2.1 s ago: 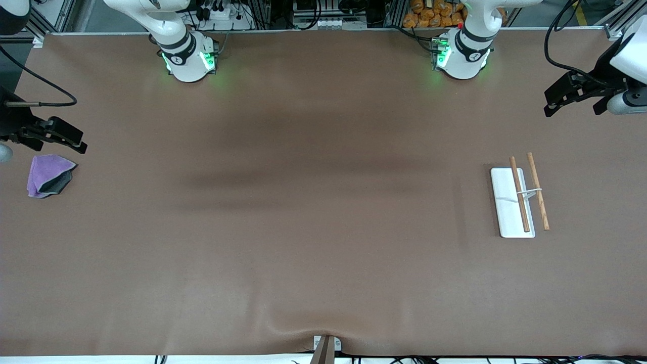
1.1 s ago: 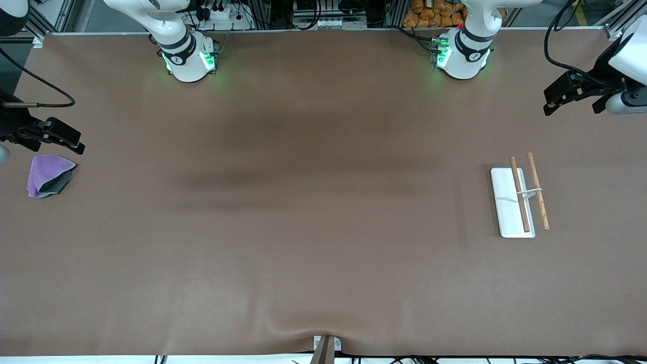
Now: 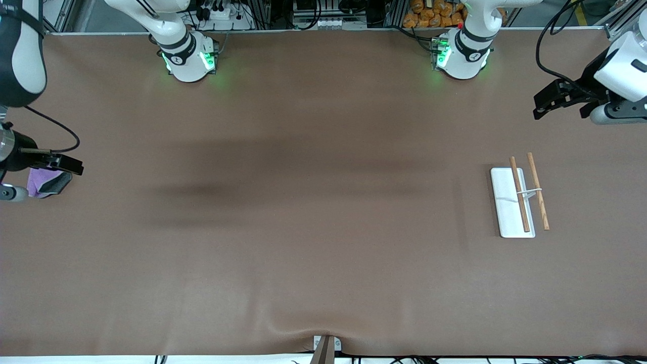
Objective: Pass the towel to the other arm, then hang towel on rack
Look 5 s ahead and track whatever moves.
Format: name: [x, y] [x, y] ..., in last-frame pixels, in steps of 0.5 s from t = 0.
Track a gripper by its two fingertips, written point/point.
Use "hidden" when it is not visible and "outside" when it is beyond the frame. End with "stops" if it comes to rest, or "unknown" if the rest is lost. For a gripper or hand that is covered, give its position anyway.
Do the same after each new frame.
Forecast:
robot's left gripper: [536, 116]/[579, 115] [525, 119]/[566, 118] [518, 121]/[559, 120] [514, 125]/[554, 124] [491, 134]/[530, 131] [472, 139]/[509, 133] [450, 137]/[486, 129] [438, 139]/[474, 130] [432, 140]/[468, 132] stops
robot's right gripper: [41, 165]/[80, 171] [43, 169]/[79, 175] [39, 169]/[73, 174] [38, 176]/[69, 178] [39, 184]/[68, 184] [31, 184]/[60, 181] [18, 186]/[48, 182] [22, 185]/[47, 181] [28, 182]/[45, 178] [35, 181]/[48, 178] [42, 180]/[43, 180]

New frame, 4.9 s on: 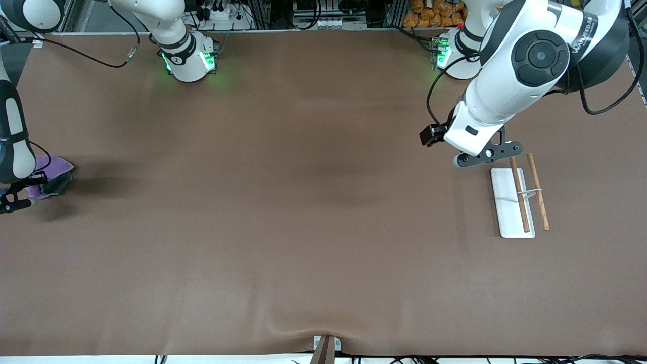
purple and grey towel: [49, 177] [47, 180] [55, 177] [77, 169] [105, 162] [133, 157] [168, 150] [210, 145] [262, 149] [305, 157] [324, 161]
robot's left gripper: [429, 143]/[464, 135] [430, 143]/[465, 135] [434, 145]/[469, 137] [440, 148]/[476, 138] [442, 148]/[477, 139] [432, 153]/[466, 140] [407, 162]/[437, 146] [388, 177]/[414, 158] [360, 180]/[382, 158] [349, 187]/[368, 164] [348, 193]/[362, 166]
robot's right gripper: [42, 180]/[42, 180] [32, 182]/[33, 182] [31, 176]/[32, 176] [53, 164]/[54, 164] [84, 158]/[85, 158] [111, 151]/[112, 152] [152, 142]/[153, 142] [193, 136]/[193, 137] [247, 138]/[248, 139] [293, 146]/[294, 147] [316, 149]/[316, 150]

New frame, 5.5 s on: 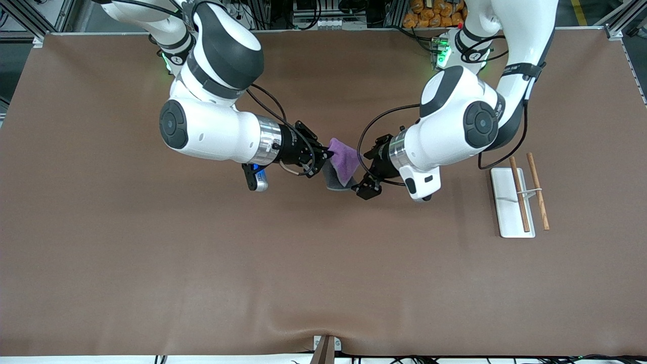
purple and grey towel: [342, 164] [344, 164] [345, 164] [345, 164] [344, 164] [343, 166] [343, 167] [358, 185] [391, 181] [422, 180] [451, 181]
robot's left gripper: [355, 188]/[365, 158] [359, 183]/[368, 152] [366, 171]/[370, 139] [368, 169]/[370, 138] [361, 164]/[363, 139] [357, 162]/[358, 145] [357, 156]/[357, 155] [377, 171]/[377, 170] [409, 171]/[409, 170] [441, 173]/[442, 172] [479, 173]/[479, 172]
robot's right gripper: [330, 152]/[331, 153] [333, 152]/[333, 153] [334, 152]/[334, 153] [334, 152]/[334, 153] [334, 152]/[334, 153] [335, 155]/[335, 156] [335, 155]/[335, 156] [333, 152]/[335, 161] [320, 144]/[328, 178] [284, 142]/[297, 176] [246, 139]/[264, 169]

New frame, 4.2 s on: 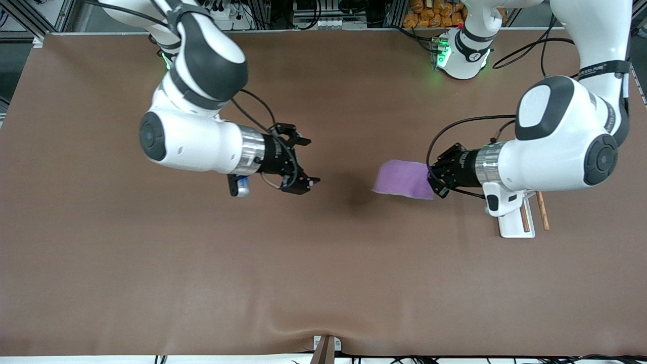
purple and grey towel: [404, 180] [433, 181] [463, 181] [490, 182] [510, 181] [522, 180] [526, 181] stops
robot's left gripper: [424, 172]/[424, 171] [452, 171]/[452, 170] [487, 173]/[487, 173] [514, 174]/[515, 173] [535, 172]/[536, 171] [554, 170]/[555, 170] [559, 177]/[560, 177] [565, 178]/[566, 178] [563, 180]/[578, 179] [569, 182]/[592, 181] [579, 184]/[602, 186]
robot's right gripper: [309, 144]/[318, 179] [270, 141]/[285, 173] [230, 144]/[249, 174] [179, 151]/[204, 172] [127, 163]/[159, 174] [83, 172]/[117, 177] [73, 165]/[108, 170] [65, 152]/[100, 156] [63, 132]/[99, 135] [18, 149]/[55, 156] [14, 150]/[52, 157]

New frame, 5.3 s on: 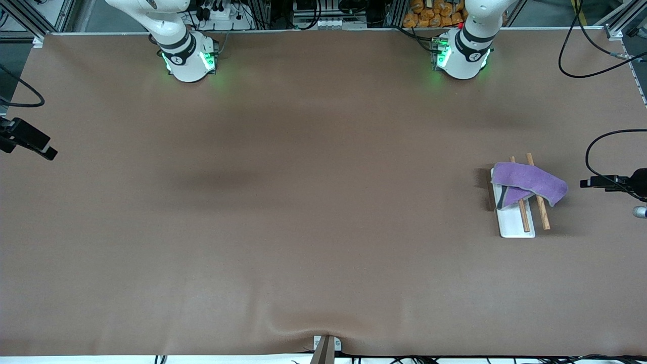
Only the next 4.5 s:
robot's left gripper: [582, 185]/[605, 188] [602, 186]/[631, 192] [604, 175]/[638, 181] [579, 165]/[618, 167] [573, 159]/[613, 162] [568, 150]/[612, 154] [553, 139]/[599, 141] [556, 131]/[602, 132] [556, 111]/[602, 112] [555, 105]/[600, 105]
robot's right gripper: [15, 150]/[53, 157] [30, 147]/[69, 152] [36, 147]/[76, 151] [36, 146]/[75, 150] [37, 146]/[77, 150] [39, 144]/[78, 148] [40, 142]/[80, 146] [44, 137]/[83, 141] stops

